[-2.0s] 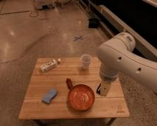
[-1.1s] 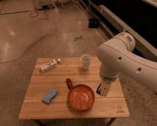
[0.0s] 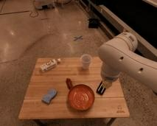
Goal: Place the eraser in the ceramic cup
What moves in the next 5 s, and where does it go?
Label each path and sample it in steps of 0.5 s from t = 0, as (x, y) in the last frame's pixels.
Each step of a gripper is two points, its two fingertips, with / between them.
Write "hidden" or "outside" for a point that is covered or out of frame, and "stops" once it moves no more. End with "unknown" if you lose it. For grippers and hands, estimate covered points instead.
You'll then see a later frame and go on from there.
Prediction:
robot's right gripper: (102, 88)/(103, 77) (99, 86)/(100, 75) (98, 90)/(100, 79) (100, 92)/(102, 74) (101, 82)/(101, 64) (107, 78)/(107, 63) (110, 79)/(109, 64) (115, 82)/(113, 68) (113, 87)/(111, 74) (111, 83)/(110, 75) (109, 83)/(108, 76)

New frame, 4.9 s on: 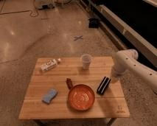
black eraser with white stripes: (104, 86) (103, 86) (103, 86) (103, 85) (104, 85) (104, 85) (104, 85) (103, 83) (103, 81) (102, 79) (101, 76)
robot's right gripper: (110, 83)/(108, 76) (107, 83)/(106, 76) (107, 87)/(102, 73) (108, 89)/(101, 76) (105, 89)/(98, 76) (102, 87)/(98, 81) (102, 87)/(98, 81) (103, 83)/(98, 77) (102, 81)/(98, 75) (102, 77)/(97, 71) (101, 75)/(97, 69)

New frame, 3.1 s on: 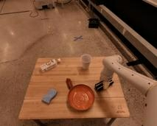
black eraser with white stripes: (104, 85) (103, 83) (103, 80) (102, 78) (101, 76) (100, 73) (100, 71) (99, 68) (98, 66) (97, 64) (97, 61)
robot's right gripper: (102, 87)/(98, 80) (103, 83)/(98, 77) (102, 80)/(98, 74) (102, 77)/(97, 71) (100, 74)/(96, 67) (98, 73)/(94, 67) (97, 72)/(93, 65) (97, 69)/(93, 63) (97, 68)/(93, 62) (95, 68)/(91, 62) (95, 65)/(91, 59)

